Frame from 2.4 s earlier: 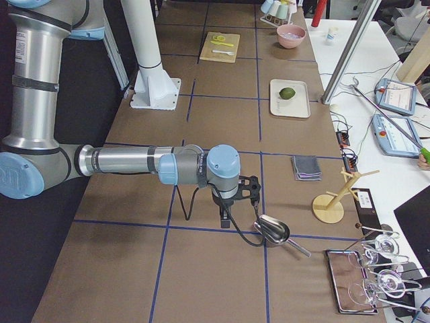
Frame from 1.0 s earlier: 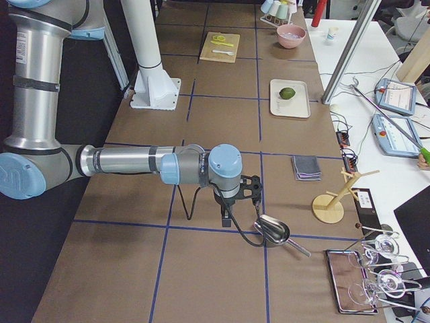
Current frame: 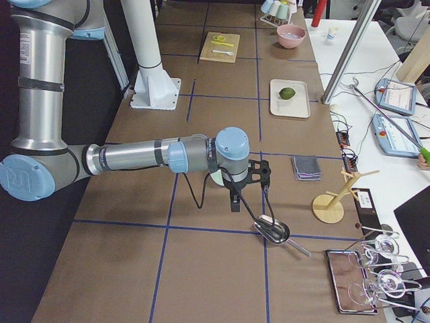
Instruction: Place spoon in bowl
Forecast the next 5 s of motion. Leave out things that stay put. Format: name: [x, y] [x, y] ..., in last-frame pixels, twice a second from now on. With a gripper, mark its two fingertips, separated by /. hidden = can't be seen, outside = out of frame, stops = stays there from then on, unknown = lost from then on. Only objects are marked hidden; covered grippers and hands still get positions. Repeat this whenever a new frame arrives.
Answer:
light green bowl: [225, 175] [225, 175] [225, 175] [225, 175] [225, 175] [227, 163] [232, 141] [234, 118] [233, 92] [232, 84] [232, 86]
robot's right gripper: [237, 181]/[237, 204] [237, 167]/[236, 187] [232, 167]/[230, 185] [227, 178]/[225, 196] [227, 179]/[226, 194] [228, 181]/[228, 182] [229, 153]/[229, 154] [237, 114]/[236, 115] [231, 93]/[231, 93] stops

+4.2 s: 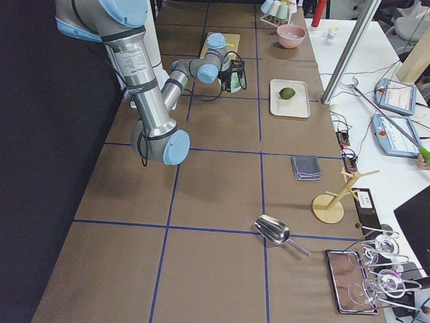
light green bowl: [232, 83] [232, 85] [232, 87] [232, 89] stops
robot's left gripper: outside outside outside outside outside outside outside/[243, 5] [237, 16]/[236, 22] [230, 36]/[230, 42] [228, 44]/[227, 51] [226, 46]/[226, 53]
robot's right gripper: [229, 91]/[229, 92] [230, 92]/[230, 92] [229, 93]/[228, 93] [229, 96]/[229, 96] [230, 92]/[228, 98] [233, 86]/[229, 98] [236, 86]/[232, 97] [246, 92]/[246, 105] [251, 103]/[254, 116] [251, 111]/[254, 125] [252, 111]/[255, 125]

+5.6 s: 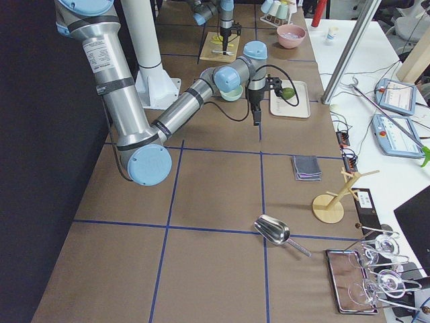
white spoon: [223, 52] [223, 52] [223, 51] [223, 52] [225, 57] [227, 63] [228, 72] [229, 81] [228, 84] [225, 89] [225, 90]
robot's left gripper: [225, 48]/[224, 54] [224, 50]/[224, 54] [224, 51]/[224, 53] [224, 49]/[224, 50] [223, 45]/[223, 46] [228, 62]/[229, 63] [231, 78]/[231, 79] [231, 80]/[231, 82] [230, 78]/[232, 83] [231, 71]/[233, 80] [237, 39]/[236, 47]
robot's right gripper: [253, 111]/[256, 125] [253, 111]/[256, 125] [253, 111]/[257, 125] [253, 109]/[256, 124] [252, 117]/[256, 132] [250, 148]/[256, 165] [242, 163]/[247, 182] [243, 162]/[248, 182] [243, 162]/[248, 181] [243, 163]/[248, 182] [239, 172]/[244, 192]

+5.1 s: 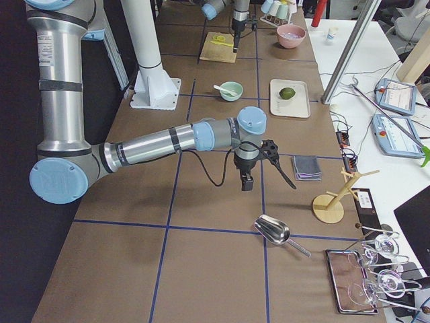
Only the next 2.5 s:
robot's left gripper: [240, 30]/[238, 37] [246, 5]/[243, 12] outside outside outside outside
robot's right gripper: [238, 179]/[244, 200] [239, 197]/[245, 219] [239, 192]/[243, 215] [235, 191]/[236, 215] stops

